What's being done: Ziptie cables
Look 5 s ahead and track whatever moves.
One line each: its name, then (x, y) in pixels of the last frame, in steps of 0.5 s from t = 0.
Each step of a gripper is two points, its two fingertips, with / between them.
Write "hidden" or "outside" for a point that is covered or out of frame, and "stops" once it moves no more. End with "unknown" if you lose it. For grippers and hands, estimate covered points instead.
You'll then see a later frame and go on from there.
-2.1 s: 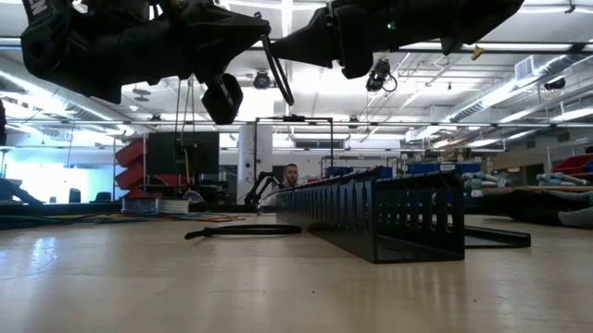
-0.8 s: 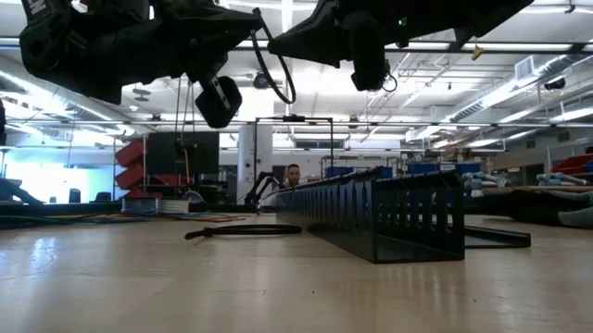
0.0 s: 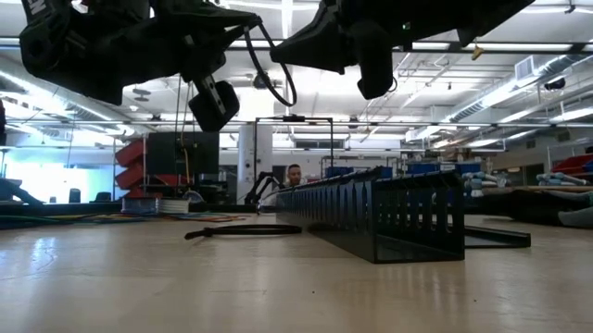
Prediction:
black looped zip tie: (271, 63) (272, 65) (275, 68) (277, 72) (280, 75) (281, 76) (282, 77) (283, 80) (285, 84) (277, 88) (284, 137)
robot's left gripper: (256, 19)/(256, 19) (258, 21)/(258, 21) (262, 15)/(262, 15) (269, 21)/(269, 21) (269, 30)/(269, 30) (271, 50)/(271, 50) (274, 41)/(274, 41) (271, 34)/(271, 34) (272, 49)/(272, 49) (276, 57)/(276, 57) (284, 107)/(284, 107)
robot's right gripper: (271, 53)/(271, 53) (272, 55)/(272, 55) (272, 56)/(272, 56) (274, 58)/(274, 58) (278, 64)/(278, 63) (278, 57)/(278, 57) (280, 62)/(280, 61) (283, 71)/(283, 71) (284, 71)/(284, 71) (282, 68)/(280, 61) (287, 81)/(283, 62)

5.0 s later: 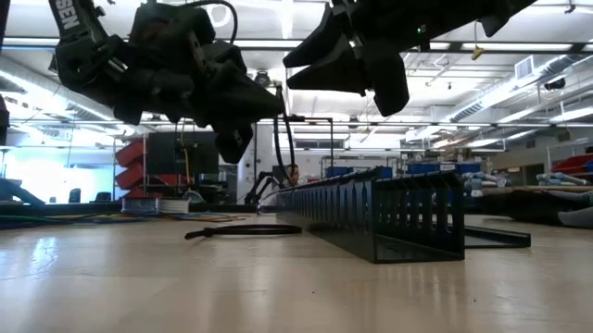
black looped zip tie: (284, 137) (273, 114) (267, 98) (273, 93) (282, 90) stops
robot's left gripper: (284, 107)/(284, 107) (280, 99)/(280, 99) (268, 92)/(268, 92) (279, 90)/(279, 90) (285, 89)/(285, 89) (287, 85)/(287, 85) (287, 84)/(287, 84) (288, 81)/(288, 81) (289, 79)/(289, 79) (290, 74)/(289, 72) (282, 95)/(281, 88)
robot's right gripper: (287, 81)/(283, 62) (283, 82)/(284, 71) (284, 33)/(285, 47) (278, 27)/(278, 43) (278, 31)/(279, 45) (279, 43)/(280, 54) (280, 52)/(280, 52) (280, 49)/(280, 49) (280, 45)/(280, 45) (280, 46)/(280, 46) (281, 52)/(281, 52)

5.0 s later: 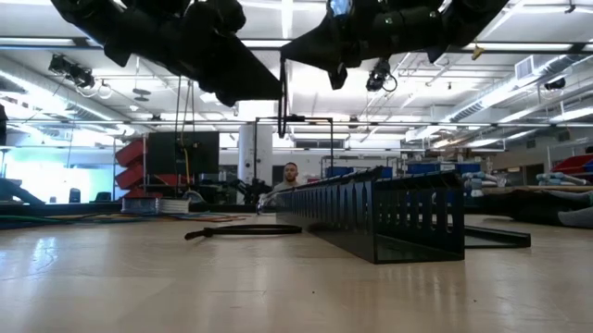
black looped zip tie: (283, 93) (286, 100) (285, 97) (283, 93) (281, 87) (280, 84) (281, 83) (285, 83) (290, 83) (293, 80) (292, 88)
robot's left gripper: (282, 95)/(281, 88) (276, 75)/(275, 67) (279, 64)/(279, 56) (281, 59)/(281, 50) (281, 60)/(282, 51) (281, 59)/(282, 50) (281, 57)/(283, 47) (282, 55)/(283, 47) (281, 55)/(282, 53) (281, 56)/(281, 55) (286, 91)/(286, 90)
robot's right gripper: (281, 52)/(281, 52) (283, 60)/(283, 60) (283, 57)/(283, 57) (282, 52)/(282, 52) (280, 43)/(280, 43) (280, 43)/(280, 43) (280, 41)/(280, 41) (280, 41)/(280, 41) (279, 37)/(279, 37) (278, 28)/(278, 28) (278, 29)/(278, 29)

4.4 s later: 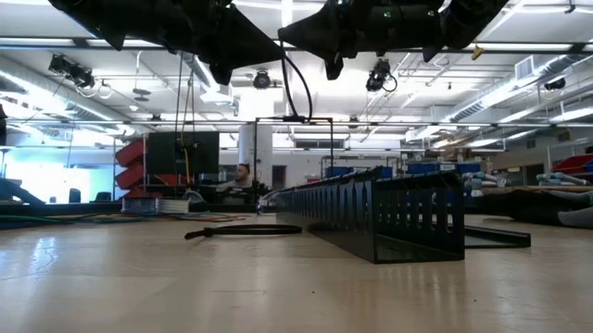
black looped zip tie: (294, 79) (292, 86) (291, 94) (289, 93) (288, 87) (286, 81) (286, 80) (284, 73) stops
robot's left gripper: (282, 54)/(282, 53) (285, 88)/(285, 87) (285, 94)/(285, 93) (266, 85)/(266, 83) (281, 44)/(281, 43) (282, 48)/(280, 38) (283, 43)/(282, 30) (284, 40)/(284, 28) (284, 34)/(284, 32) (285, 33)/(285, 33) (284, 41)/(284, 41)
robot's right gripper: (279, 32)/(279, 32) (278, 29)/(278, 29) (280, 46)/(280, 46) (284, 57)/(284, 57) (280, 30)/(280, 30) (280, 29)/(280, 29) (280, 29)/(280, 29) (279, 22)/(279, 22) (279, 17)/(279, 17) (278, 18)/(278, 21) (278, 31)/(279, 43)

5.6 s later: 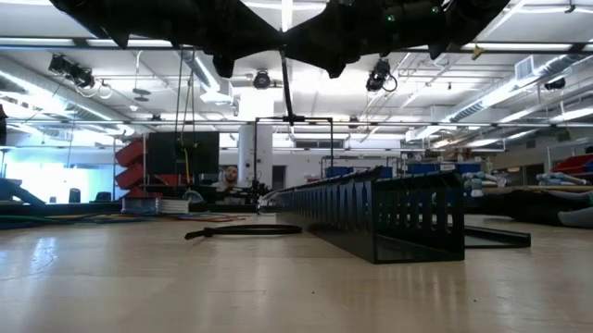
black looped zip tie: (286, 80) (279, 86) (234, 88) (190, 90) (163, 88) (165, 84) (168, 80) (169, 79) (172, 76) stops
multicoloured cable bundle: (139, 217) (139, 217) (139, 217) (139, 217) (139, 217) (139, 217) (139, 217) (161, 182) (209, 193) (258, 203) (244, 210)
robot's left gripper: (285, 42)/(285, 42) (279, 49)/(279, 49) (208, 57)/(208, 57) (178, 74)/(178, 74) (175, 63)/(175, 63) (178, 58)/(178, 58) (180, 54)/(180, 54) (181, 52)/(181, 52) (182, 49)/(182, 49) stops
robot's right gripper: (280, 35)/(279, 47) (281, 50)/(282, 58) (285, 89)/(283, 97) (197, 138)/(199, 144) (152, 186)/(157, 186) (174, 221)/(176, 218) (201, 220)/(201, 220) (263, 100)/(263, 100) (344, 80)/(344, 80) (297, 123)/(297, 122) (246, 158)/(235, 151)

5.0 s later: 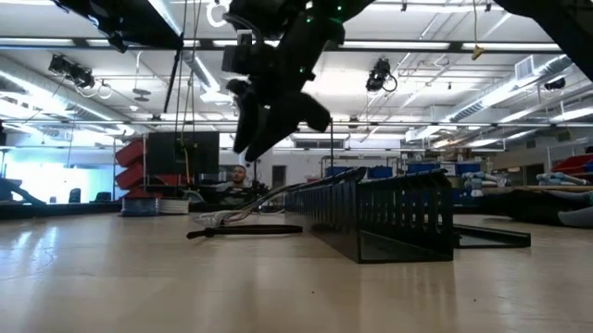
black looped zip tie: (174, 72) (174, 74) (174, 74) (176, 70) (178, 67) (179, 67) (179, 65) (181, 62) (182, 59) (182, 58) (183, 53)
black looped zip tie: (247, 230) (247, 230) (247, 230) (247, 230) (247, 230) (247, 230) (247, 230) (253, 227) (270, 224) (292, 228) (292, 228)
black slotted cable duct: (360, 214) (362, 214) (377, 212) (393, 211) (394, 211) (394, 211) (394, 211) (402, 211) (410, 211) stops
black flat duct cover: (468, 234) (468, 234) (475, 234) (486, 233) (487, 233) (487, 233) (487, 233) (497, 233) (506, 232) stops
multicoloured cable bundle: (244, 210) (244, 210) (243, 210) (242, 210) (242, 210) (242, 210) (242, 210) (244, 211) (245, 212) (249, 200) (271, 148)
robot's left gripper: (184, 46)/(184, 46) (183, 49)/(183, 49) (183, 47)/(183, 47) (186, 42)/(186, 42) (186, 40)/(186, 40) (188, 34)/(188, 34) (188, 32)/(188, 32) (190, 25)/(190, 25) (191, 25)/(191, 25) (190, 26)/(190, 26) outside
robot's right gripper: (246, 158)/(235, 151) (208, 190)/(192, 177) (218, 205)/(199, 193) (249, 216)/(230, 208) (204, 163)/(194, 152) (189, 161)/(202, 163) (208, 203)/(223, 204) (200, 229)/(217, 231) (232, 246)/(248, 245) (233, 206)/(233, 206) (326, 64)/(326, 64)

